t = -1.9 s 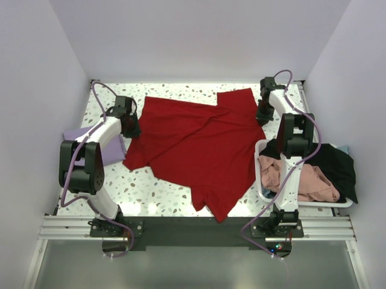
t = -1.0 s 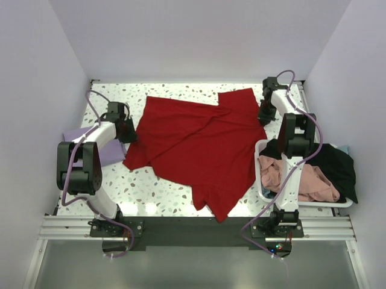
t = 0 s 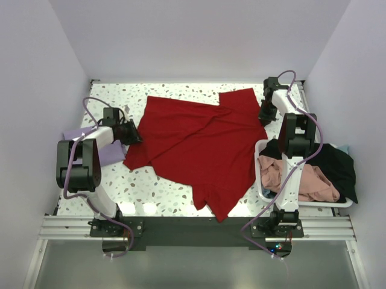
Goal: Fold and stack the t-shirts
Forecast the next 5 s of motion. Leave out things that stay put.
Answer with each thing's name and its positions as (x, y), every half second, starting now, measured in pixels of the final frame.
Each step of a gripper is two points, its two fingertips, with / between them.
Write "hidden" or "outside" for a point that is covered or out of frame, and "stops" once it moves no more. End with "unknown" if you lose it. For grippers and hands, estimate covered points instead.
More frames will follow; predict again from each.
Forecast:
red t-shirt: (203, 144) (203, 144) (204, 144) (205, 142) (206, 141) (209, 139) (212, 138) (214, 137) (214, 137) (215, 136) (209, 135)
robot's left gripper: (139, 141)/(142, 140) (141, 142)/(141, 142) (139, 133)/(139, 133) (136, 121)/(136, 121) (137, 116)/(137, 116) (128, 124)/(138, 122) (128, 152)/(136, 149) (130, 152)/(136, 150) (135, 151)/(135, 151) (126, 128)/(126, 128) (122, 130)/(122, 130)
robot's right gripper: (264, 126)/(264, 126) (264, 127)/(264, 127) (265, 127)/(265, 127) (268, 122)/(268, 122) (270, 118)/(270, 118) (273, 115)/(273, 115) (278, 113)/(278, 113) (277, 117)/(277, 117) (274, 114)/(282, 116) (258, 97)/(273, 101) (226, 155)/(242, 155)

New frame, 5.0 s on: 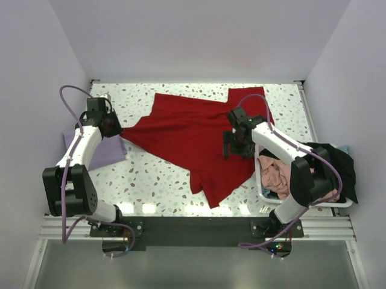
red t-shirt: (209, 135) (209, 135) (209, 135) (208, 133) (202, 129) (201, 128) stops
robot's right gripper: (226, 158)/(242, 159) (224, 185)/(236, 184) (226, 189)/(233, 189) (235, 178)/(235, 178) (243, 147)/(243, 147) (240, 141)/(240, 141) (234, 129)/(234, 129) (225, 129)/(240, 130) (231, 139)/(244, 140) (237, 139)/(248, 140) (243, 143)/(246, 143)

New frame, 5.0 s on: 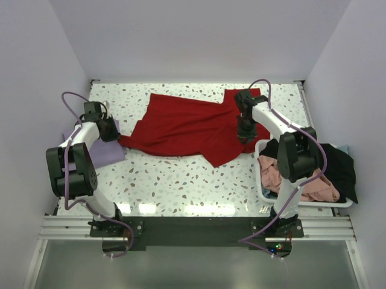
red t-shirt: (201, 126) (201, 126) (201, 126) (202, 121) (198, 97) (188, 97) (182, 103) (190, 88) (200, 101) (197, 135) (183, 141)
robot's left gripper: (120, 137)/(120, 137) (120, 137)/(120, 137) (120, 136)/(120, 136) (125, 112)/(125, 112) (91, 55)/(91, 55) (61, 49)/(61, 49) (113, 69)/(113, 69) (94, 60)/(94, 60) (34, 91)/(34, 90) (93, 94)/(93, 94) (121, 115)/(134, 107)
robot's right gripper: (243, 143)/(246, 143) (246, 142)/(246, 142) (245, 143)/(245, 143) (240, 98)/(240, 98) (276, 59)/(276, 59) (314, 15)/(314, 15) (240, 41)/(240, 41) (275, 16)/(275, 16) outside outside (234, 104)/(251, 108)

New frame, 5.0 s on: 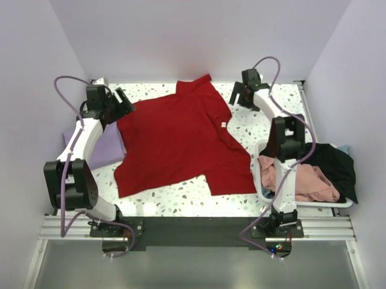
red t-shirt: (183, 141) (184, 141) (184, 141) (184, 141) (192, 139) (195, 137) stops
robot's left gripper: (121, 115)/(134, 107) (122, 131)/(136, 124) (124, 136)/(138, 129) (128, 141)/(142, 134) (136, 133)/(149, 127) (138, 114)/(151, 109) (135, 110)/(149, 105) (123, 141)/(135, 137) (119, 166)/(125, 162) stops
robot's right gripper: (234, 103)/(251, 108) (217, 102)/(236, 105) (206, 118)/(223, 121) (205, 123)/(222, 126) (224, 120)/(241, 125) (226, 125)/(243, 129) (223, 118)/(239, 123) (218, 124)/(235, 129) (217, 135)/(234, 140) stops

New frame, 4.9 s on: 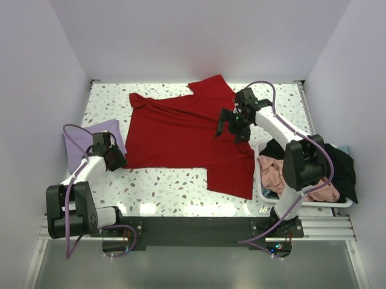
red t-shirt: (196, 137) (196, 137) (196, 137) (198, 134) (191, 132) (190, 132) (189, 132) (189, 133) (189, 135) (189, 139) (189, 143)
robot's left gripper: (121, 165)/(126, 163) (123, 166)/(126, 164) (127, 158)/(127, 158) (125, 135)/(125, 135) (111, 132)/(111, 132) (112, 134)/(112, 134) (114, 138)/(114, 138) (116, 143)/(116, 143) (118, 149)/(118, 149) (119, 157)/(119, 157) (112, 162)/(112, 162)
robot's right gripper: (216, 137)/(233, 142) (218, 138)/(236, 143) (219, 146)/(238, 149) (225, 176)/(244, 177) (230, 192)/(245, 192) (228, 199)/(239, 199) (229, 202)/(234, 201) (231, 203)/(231, 203) (235, 204)/(235, 204) (241, 204)/(241, 204) (244, 202)/(244, 202)

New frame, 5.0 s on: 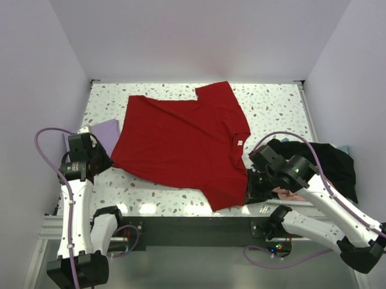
red t-shirt: (189, 143) (188, 138) (190, 143) (192, 136) (194, 138) (193, 147) (192, 150) (192, 150) (192, 143) (192, 140) (192, 138)
robot's left gripper: (112, 162)/(112, 162) (109, 150)/(109, 150) (109, 155)/(109, 155) (104, 147)/(104, 147) (105, 145)/(105, 145) (111, 158)/(111, 158) (116, 165)/(116, 165) (117, 163)/(117, 163) (120, 150)/(120, 150) (119, 141)/(119, 141) (121, 141)/(121, 141)
robot's right gripper: (244, 202)/(244, 202) (241, 172)/(241, 172) (250, 202)/(250, 202) (252, 171)/(252, 171) (258, 170)/(258, 170) (250, 196)/(250, 196) (251, 199)/(251, 199) (249, 185)/(249, 185) (248, 154)/(248, 154) (255, 138)/(255, 138) (256, 139)/(256, 139)

